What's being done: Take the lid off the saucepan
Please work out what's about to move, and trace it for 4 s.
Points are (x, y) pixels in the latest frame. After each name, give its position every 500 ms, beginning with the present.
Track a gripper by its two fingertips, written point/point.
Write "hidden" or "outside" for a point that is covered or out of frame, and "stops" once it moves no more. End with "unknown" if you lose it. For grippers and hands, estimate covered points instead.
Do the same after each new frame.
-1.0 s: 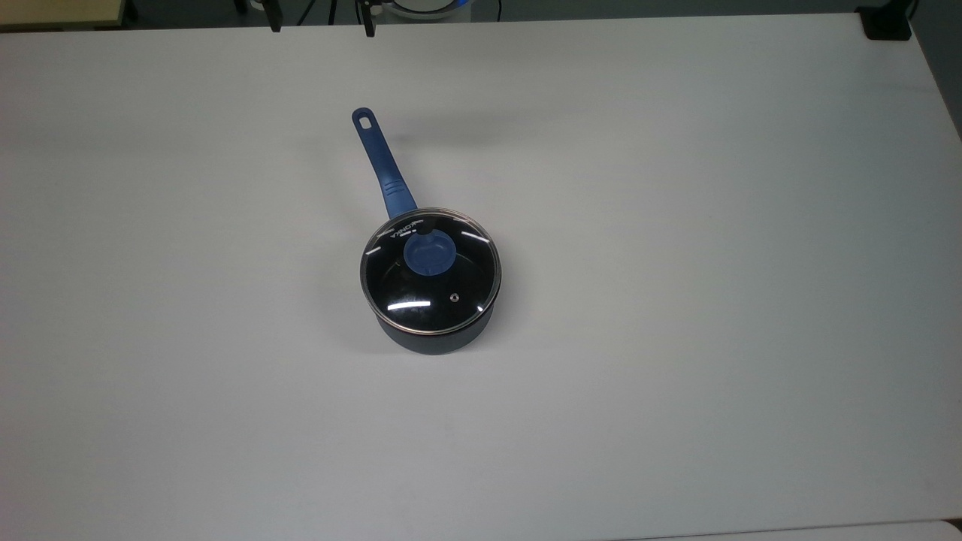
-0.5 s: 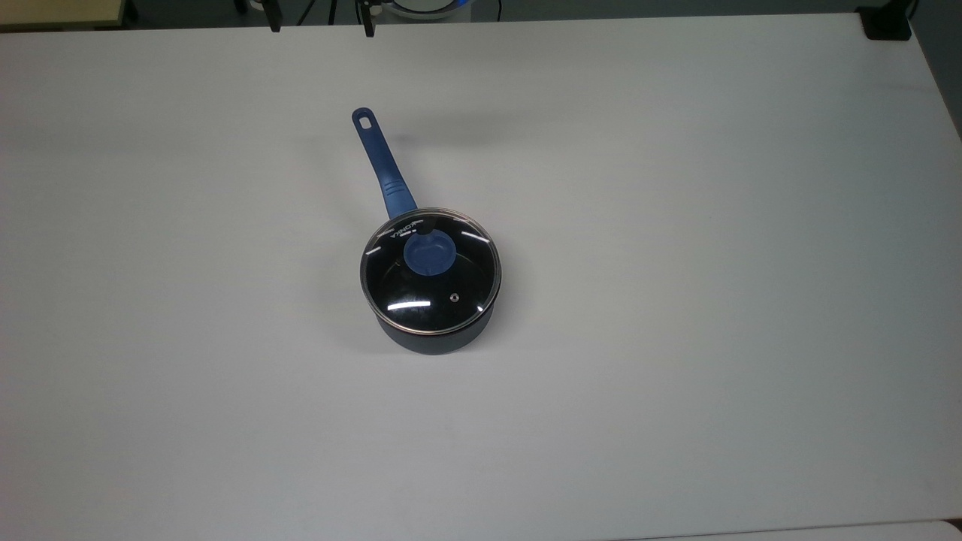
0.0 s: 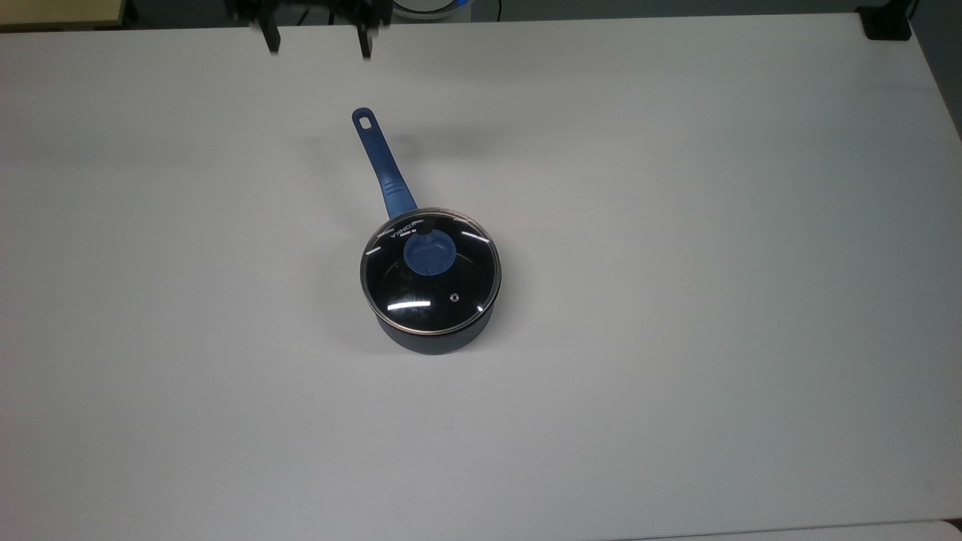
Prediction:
glass lid with blue knob: (430, 269) (430, 269) (430, 269) (424, 269) (423, 177) (443, 99) (478, 149) (480, 156) (479, 156)
gripper: (279, 46)/(362, 50) (348, 181)/(412, 215) (398, 247)/(463, 279) (406, 267)/(447, 287) (392, 157)/(431, 166) (449, 113)/(479, 112) (471, 158)/(501, 159) (448, 116)/(514, 123) (338, 31)/(416, 52)

